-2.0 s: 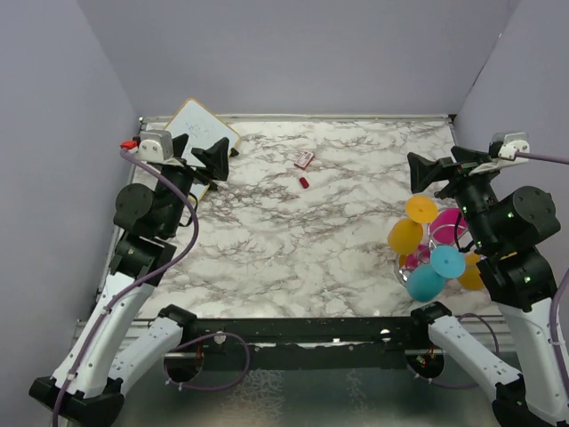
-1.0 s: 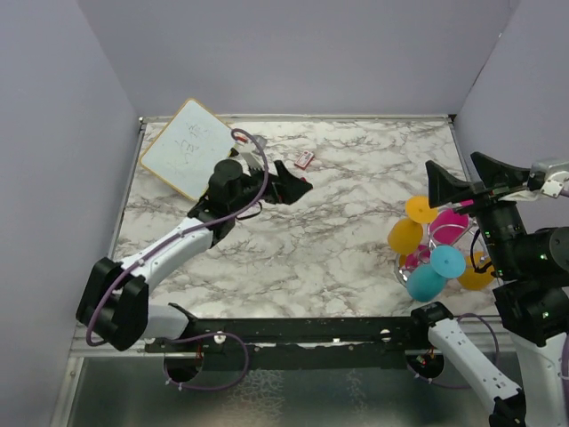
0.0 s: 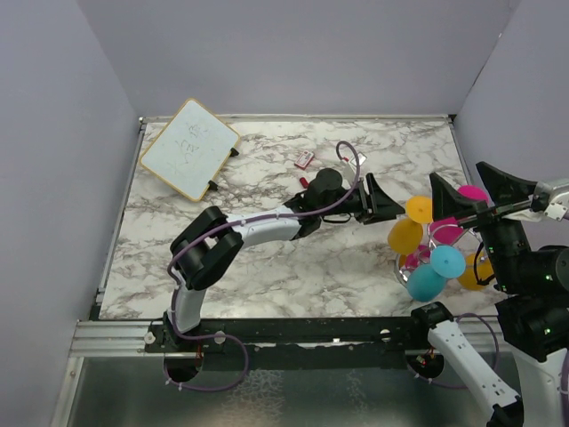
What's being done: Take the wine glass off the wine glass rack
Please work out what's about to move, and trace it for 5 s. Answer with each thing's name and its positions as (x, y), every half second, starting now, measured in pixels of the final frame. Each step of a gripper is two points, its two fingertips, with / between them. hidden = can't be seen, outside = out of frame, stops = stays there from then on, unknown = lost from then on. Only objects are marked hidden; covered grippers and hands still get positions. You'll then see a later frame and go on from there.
yellow wine glass: (410, 229) (411, 229) (412, 229) (412, 229) (409, 222) (409, 222) (405, 220) (357, 190) (291, 150) (276, 151) (276, 155)
robot's left gripper: (397, 215)/(404, 210) (409, 209)/(415, 205) (408, 208)/(413, 206) (410, 207)/(412, 206) (410, 204)/(411, 204) (411, 204)/(411, 204) (407, 196)/(407, 196) (360, 185)/(360, 185) (292, 167)/(292, 167) (282, 190)/(282, 191) (283, 197)/(283, 197)
robot's right gripper: (434, 171)/(479, 160) (433, 172)/(477, 161) (433, 172)/(477, 161) (430, 172)/(474, 161) (430, 172)/(474, 161) (430, 172)/(473, 161) (430, 172)/(473, 161) (426, 170)/(469, 159) (367, 175)/(393, 146) (319, 210)/(314, 185) (304, 218)/(300, 200)

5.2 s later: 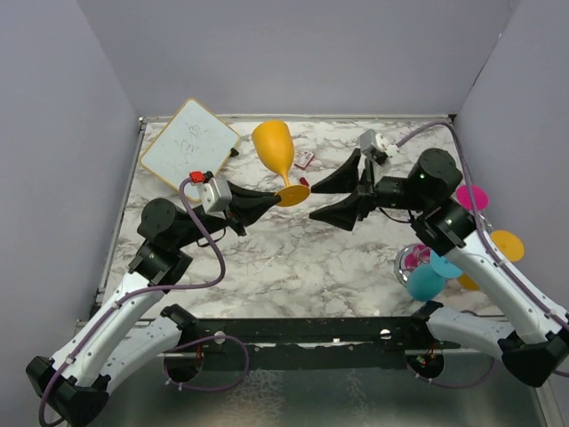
yellow wine glass: (276, 157) (289, 164) (300, 167) (318, 178) (321, 207) (314, 221) (311, 227) (308, 231) (282, 221) (260, 205) (247, 186)
robot's left gripper: (281, 196)/(281, 197) (287, 201)/(287, 201) (286, 178)/(298, 207) (282, 153)/(305, 175) (286, 169)/(306, 179) (286, 188)/(300, 196) (295, 211)/(299, 213) (294, 218)/(294, 218) (275, 201)/(276, 201) (240, 199)/(240, 199) (229, 176)/(229, 176)
robot's right gripper: (311, 212)/(312, 188) (305, 202)/(307, 192) (309, 202)/(309, 201) (333, 227)/(333, 225) (337, 249)/(337, 247) (338, 253)/(338, 252) (338, 254)/(338, 253) (338, 257)/(336, 251) (339, 264)/(333, 238) (332, 266)/(330, 236) (329, 271)/(326, 241)

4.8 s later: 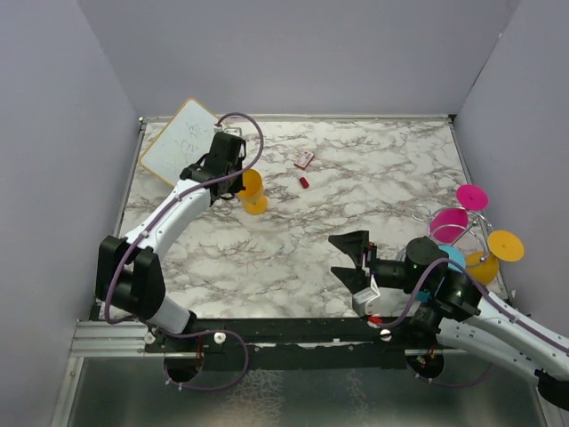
yellow wine glass: (251, 189) (241, 180) (237, 183) (234, 185) stops
robot's left gripper: (235, 183)/(235, 183) (225, 176)/(225, 175) (220, 180)/(221, 180) (210, 181)/(229, 180) (204, 173)/(234, 172) (285, 202)/(304, 205) (383, 245)/(393, 248) (422, 260)/(428, 260) (432, 259)/(437, 259) stops
robot's right gripper: (330, 270)/(327, 240) (329, 271)/(325, 241) (327, 272)/(323, 241) (319, 255)/(325, 216) (306, 187)/(336, 156) (368, 126)/(413, 119) (385, 117)/(429, 115) (422, 116)/(470, 117) (434, 117)/(483, 118) (432, 121)/(480, 121) (430, 122)/(478, 122)

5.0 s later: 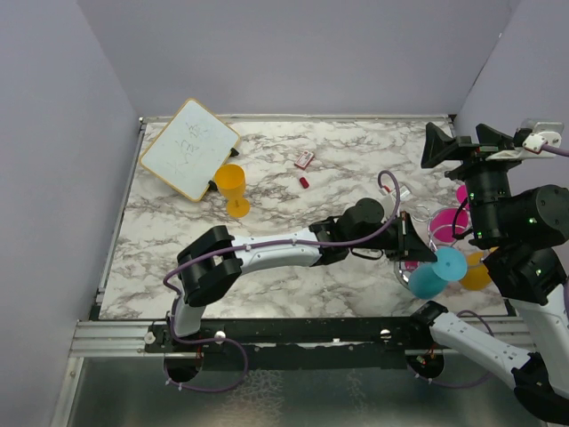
blue wine glass: (434, 276) (435, 277) (436, 278) (430, 280) (425, 285) (410, 281) (340, 222) (300, 183) (302, 173) (309, 168) (316, 193)
robot's left gripper: (435, 257)/(436, 257) (436, 258)/(436, 258) (437, 260)/(437, 259) (432, 262)/(432, 262) (434, 269)/(434, 268) (415, 271)/(415, 271) (327, 211)/(328, 211) (299, 191)/(299, 191) (297, 192)/(297, 192) (299, 193)/(302, 197) (285, 176)/(305, 193)
robot's right gripper: (430, 122)/(478, 122) (431, 121)/(479, 122) (432, 121)/(480, 122) (431, 121)/(480, 122) (431, 121)/(479, 122) (424, 124)/(470, 123) (378, 149)/(418, 130) (313, 184)/(327, 165) (317, 201)/(319, 190) (321, 200)/(322, 199) (338, 221)/(339, 220)

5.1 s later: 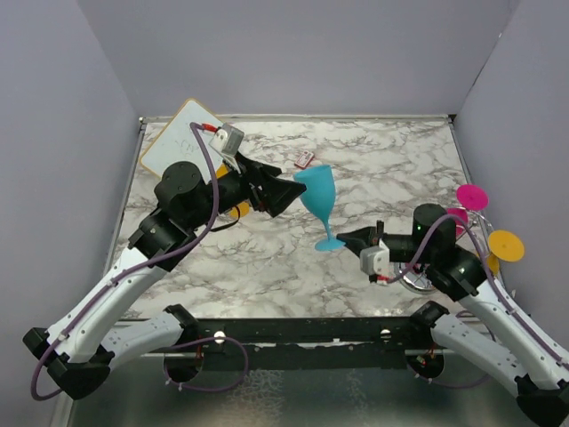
blue wine glass: (318, 200) (328, 210) (327, 215) (315, 205) (299, 188) (288, 182) (276, 183) (271, 192) stops
robot's left gripper: (282, 170)/(305, 185) (279, 178)/(304, 185) (302, 198)/(315, 202) (303, 207)/(303, 207) (279, 186)/(279, 186) (276, 181)/(276, 181) (260, 176)/(261, 176) (257, 185)/(258, 185) (250, 182)/(265, 184) (229, 156)/(258, 160) (235, 163)/(264, 173)
robot's right gripper: (337, 237)/(337, 236) (352, 237)/(352, 236) (353, 234)/(352, 234) (350, 234)/(349, 233) (351, 245)/(346, 227) (336, 205)/(359, 160) (335, 197)/(363, 159) (335, 195)/(364, 157) (336, 196)/(364, 159) (348, 183)/(383, 156) (377, 145)/(418, 136)

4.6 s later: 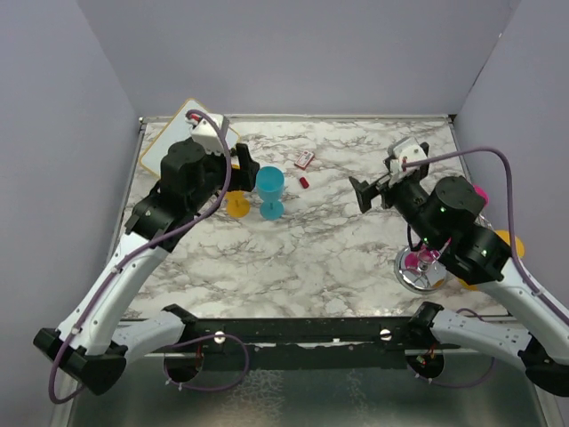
pink wine glass: (454, 218) (454, 218) (454, 218) (454, 218) (454, 218) (454, 218) (454, 218) (454, 218) (455, 217) (456, 214) (459, 207)
robot's left gripper: (229, 159)/(259, 164) (234, 164)/(263, 175) (242, 171)/(274, 187) (245, 176)/(278, 196) (251, 181)/(284, 204) stops
robot's right gripper: (350, 175)/(388, 151) (385, 145)/(425, 139) (445, 154)/(485, 166) (460, 174)/(498, 189) (458, 182)/(495, 196) (456, 189)/(491, 201) (459, 188)/(491, 200) (458, 188)/(491, 201) (459, 190)/(489, 201) (463, 185)/(493, 197) (468, 185)/(499, 196)

